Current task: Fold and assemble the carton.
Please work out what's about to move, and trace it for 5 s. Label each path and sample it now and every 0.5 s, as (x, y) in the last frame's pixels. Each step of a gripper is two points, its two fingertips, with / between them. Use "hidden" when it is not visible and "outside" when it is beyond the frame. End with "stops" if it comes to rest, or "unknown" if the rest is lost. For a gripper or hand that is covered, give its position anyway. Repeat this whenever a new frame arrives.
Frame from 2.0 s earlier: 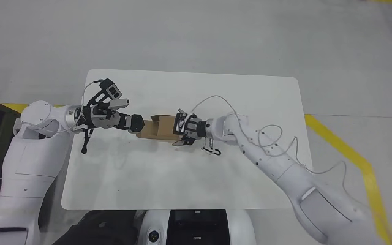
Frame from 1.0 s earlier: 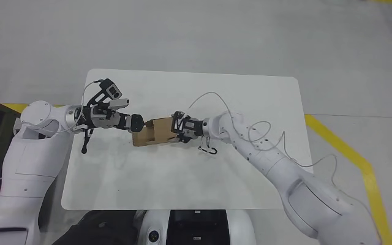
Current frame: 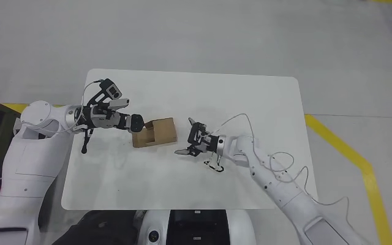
brown cardboard carton: (156, 132) (154, 133) (152, 133) (151, 134) (151, 134) (151, 134) (150, 135) (148, 138) (149, 139) (158, 132) (171, 128)
robot's right gripper: (175, 155)/(187, 122) (166, 173)/(175, 139) (156, 200)/(158, 161) (161, 188)/(166, 149) (166, 166)/(173, 128) (168, 155)/(175, 121) (164, 154)/(170, 121) (161, 156)/(164, 126) (158, 150)/(160, 130) (169, 139)/(173, 119) (182, 142)/(187, 120)

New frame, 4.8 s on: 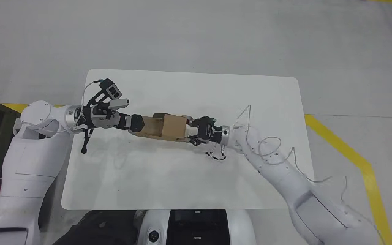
brown cardboard carton: (163, 127) (182, 130) (187, 131) (191, 132) (189, 134) (182, 140) (180, 143) (179, 145) (178, 147) (173, 147) (168, 148)
robot's left gripper: (144, 125)/(127, 101) (144, 125)/(127, 101) (144, 126)/(127, 101) (160, 138)/(154, 114) (174, 147)/(177, 120) (176, 147)/(174, 107) (160, 136)/(149, 96) (151, 133)/(136, 94) stops
robot's right gripper: (176, 140)/(180, 119) (196, 146)/(204, 123) (206, 147)/(213, 124) (206, 146)/(213, 124) (203, 149)/(210, 126) (201, 146)/(207, 127) (199, 152)/(209, 125) (197, 163)/(205, 128) (192, 165)/(194, 131) (188, 163)/(188, 134) (185, 150)/(186, 140)

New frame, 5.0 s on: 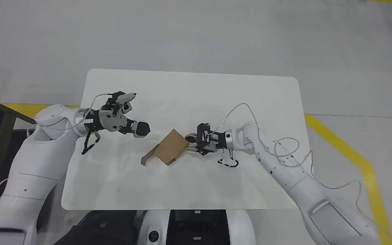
robot's left gripper: (150, 132)/(134, 93) (145, 142)/(127, 103) (150, 159)/(139, 123) (147, 160)/(131, 125) (141, 143)/(123, 124) (132, 127)/(129, 140) (132, 126)/(131, 142) (131, 124)/(138, 150) (138, 125)/(150, 161) (138, 125)/(151, 161) (136, 139)/(151, 170)
robot's right gripper: (185, 150)/(186, 140) (187, 160)/(192, 125) (182, 164)/(193, 125) (179, 169)/(190, 129) (178, 172)/(190, 131) stops

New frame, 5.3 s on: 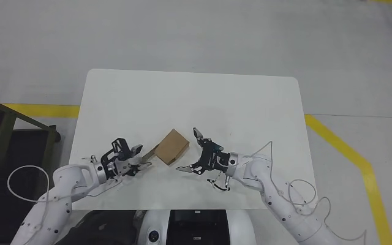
brown cardboard carton: (168, 148) (166, 143) (164, 140) (167, 139) (168, 141) (164, 153) stops
robot's left gripper: (141, 146)/(152, 166) (145, 150)/(145, 150) (140, 144)/(140, 144) (143, 143)/(143, 143) (144, 143)/(145, 148) (141, 132)/(148, 155) (110, 123)/(127, 160) (92, 117)/(113, 152) (87, 114)/(111, 148) (84, 113)/(108, 147) (84, 113)/(108, 147)
robot's right gripper: (177, 172)/(190, 132) (177, 172)/(190, 132) (176, 171)/(190, 131) (165, 179)/(176, 138) (169, 170)/(182, 131) (169, 177)/(178, 136) (160, 189)/(163, 147) (152, 182)/(153, 140) (152, 177)/(154, 135) (143, 170)/(141, 131) (144, 160)/(144, 141)

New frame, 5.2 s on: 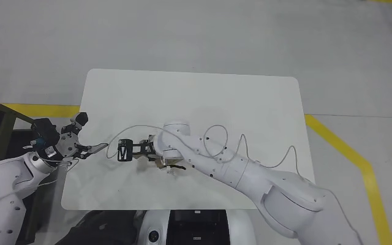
brown cardboard carton: (163, 153) (159, 149) (165, 143) (166, 137) (168, 130) (171, 128) (178, 126) (183, 135) stops
robot's right gripper: (145, 155)/(145, 146) (135, 141)/(135, 141) (150, 129)/(151, 128) (162, 120)/(162, 119) (172, 113)/(172, 113) (174, 112)/(174, 112) (183, 111)/(183, 111) (176, 129)/(195, 117) (175, 138)/(207, 116) (180, 142)/(208, 119) (180, 135)/(198, 119)

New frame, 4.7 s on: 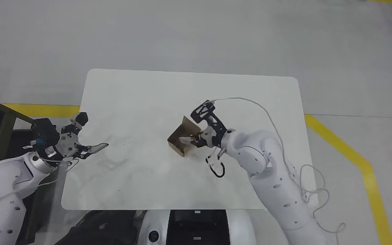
brown cardboard carton: (184, 137) (184, 137) (169, 137) (172, 120) (174, 115) (176, 113) (178, 110) (181, 114) (179, 116) (175, 119) (173, 121)
robot's left gripper: (84, 113)/(108, 147) (84, 113)/(108, 147) (84, 113)/(108, 147) (84, 113)/(108, 147) (113, 115)/(130, 152) (122, 101)/(136, 138) (123, 101)/(138, 137) (140, 108)/(148, 149) (149, 105)/(153, 145) (155, 105)/(156, 145) (157, 104)/(158, 140)
robot's right gripper: (179, 141)/(205, 119) (185, 131)/(192, 124) (180, 128)/(180, 128) (194, 113)/(194, 113) (201, 110)/(201, 110) (201, 110)/(201, 110) (201, 110)/(201, 110) (203, 116)/(202, 116) (200, 122)/(199, 122) (196, 122)/(196, 123) (193, 123)/(193, 123)

